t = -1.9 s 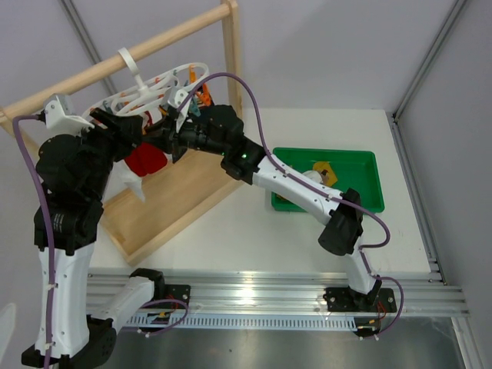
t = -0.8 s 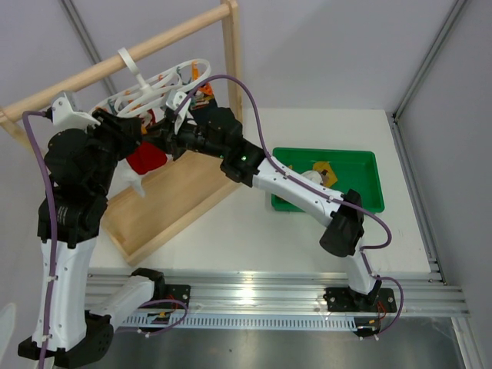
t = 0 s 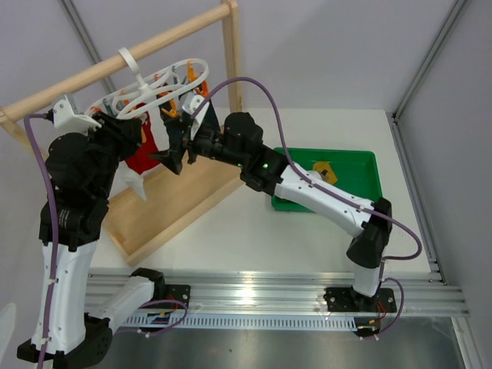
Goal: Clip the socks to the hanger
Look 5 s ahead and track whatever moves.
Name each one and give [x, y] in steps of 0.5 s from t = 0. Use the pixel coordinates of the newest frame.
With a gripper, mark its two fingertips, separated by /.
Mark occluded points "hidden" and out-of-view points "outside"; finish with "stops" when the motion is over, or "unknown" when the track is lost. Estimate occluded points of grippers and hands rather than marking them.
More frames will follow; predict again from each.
white round clip hanger: [148, 92] [147, 85] stops
white sock: [314, 188] hidden hidden [314, 188] [314, 189] [291, 191] [240, 202] [247, 235] [245, 231] stops
red sock: [143, 146] [145, 136] stops
robot's left gripper: [132, 124]/[139, 120] [135, 122]/[142, 118] [138, 120]/[144, 116] stops
robot's right gripper: [149, 154]/[164, 124] [225, 152]/[250, 136] [321, 153]/[345, 159] [314, 176]/[334, 181] [316, 185]/[318, 186] [299, 166]/[299, 166] [238, 195]/[238, 195] [248, 227]/[248, 227] [232, 260]/[229, 232] [261, 220]/[281, 212] [258, 235]/[273, 236]

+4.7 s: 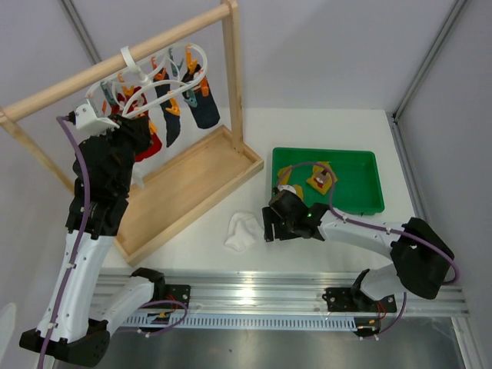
white sock: [243, 231] [241, 231] [239, 231] [238, 217] [221, 184] [192, 178] [184, 169] [175, 158] [178, 155] [173, 157] [174, 157]
robot's right gripper: [266, 236]/[284, 233] [254, 234]/[268, 235] [256, 233]/[258, 234] [258, 222]/[258, 222] [219, 171]/[219, 171] [193, 157]/[193, 157] [179, 141]/[179, 141] [176, 128]/[176, 128] [171, 126]/[171, 126] stops

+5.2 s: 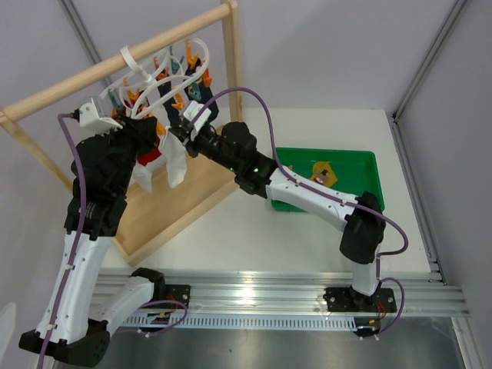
white round clip hanger: [153, 80] [153, 80] [153, 80] [153, 81] [153, 82] [155, 83] [150, 87] stops
white sock: [174, 157] [174, 156] [174, 156] [175, 155] [176, 148] [175, 145] [175, 147] [163, 154] [163, 156] [167, 155] [163, 158]
red sock: [146, 138] [146, 137] [146, 137] [147, 138] [150, 140] [153, 141] [146, 139] [137, 142] [137, 142] [141, 141] [141, 143]
robot's left gripper: [150, 120]/[154, 118] [150, 120]/[154, 119] [150, 120]/[154, 119] [149, 121]/[154, 119] [150, 122]/[154, 121] [153, 122]/[157, 121] [151, 132]/[173, 128] [125, 139]/[152, 132] [115, 151]/[143, 143] [147, 138]/[172, 131] [147, 127]/[171, 120]
robot's right gripper: [170, 127]/[170, 127] [170, 127]/[170, 127] [169, 127]/[169, 127] [168, 127]/[168, 127] [166, 121]/[166, 121] [163, 113]/[163, 113] [164, 117]/[164, 117] [165, 134]/[178, 119] [202, 134]/[219, 117] [194, 124]/[207, 107] [177, 116]/[189, 96]

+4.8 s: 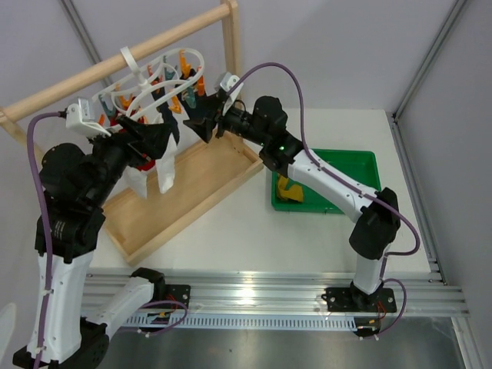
white sock: [165, 156] [161, 160] [163, 154] [145, 159] [142, 160] [142, 159] [144, 155] [147, 154] [150, 156] [154, 154] [143, 160]
red sock: [142, 143] [140, 142] [141, 138] [139, 134] [145, 132] [148, 130] [159, 128] [164, 128] [160, 130] [161, 134] [160, 136]
robot's left gripper: [147, 130]/[171, 124] [149, 125]/[172, 118] [148, 129]/[172, 122] [143, 131]/[166, 124] [148, 124]/[164, 117] [148, 120]/[153, 118] [149, 118]/[149, 118] [152, 117]/[152, 117] [153, 117]/[153, 117] stops
robot's right gripper: [184, 120]/[196, 102] [172, 117]/[181, 100] [166, 121]/[171, 110] [159, 128]/[164, 116] [154, 134]/[159, 122] [156, 137]/[161, 124] [173, 141]/[182, 122] [178, 150]/[188, 130] [156, 154]/[161, 137] [164, 140]/[171, 127] [163, 132]/[169, 121]

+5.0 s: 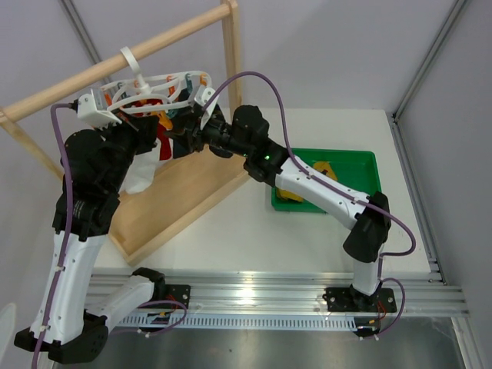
robot's left gripper: [156, 117]/[156, 117] [156, 118]/[158, 117] [145, 121]/[161, 116] [153, 116]/[166, 112] [153, 114]/[167, 110] [159, 112]/[163, 110] [165, 111]/[165, 111] [164, 112]/[165, 112] stops
robot's right gripper: [163, 132]/[169, 121] [164, 128]/[166, 124] [164, 126]/[166, 123] [163, 127]/[165, 123] [163, 127]/[165, 123] [164, 127]/[165, 123] [179, 154]/[194, 128] [276, 142]/[303, 136] [295, 170]/[315, 171] [274, 190]/[290, 188] [291, 196]/[291, 196]

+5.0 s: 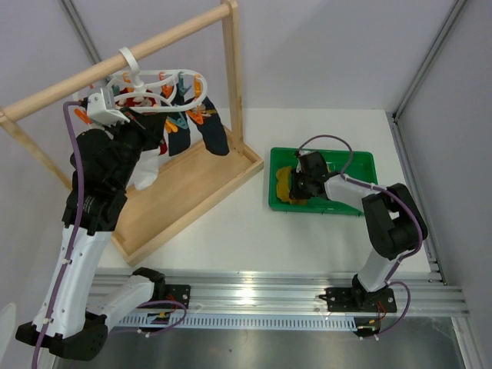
plain yellow sock: [288, 186] [256, 168] [239, 232] [236, 244] [236, 243] [236, 243] [236, 225] [238, 171] [196, 169] [191, 158] [191, 155]
robot's right gripper: [291, 196]/[291, 196] [266, 167]/[266, 167] [237, 238]/[237, 238] [237, 219]/[245, 203] [256, 225]/[274, 220] [252, 233]/[267, 230] [259, 226]/[259, 226] [228, 164]/[228, 164] [202, 148]/[202, 148] [193, 139]/[193, 139] [190, 137]/[190, 137]

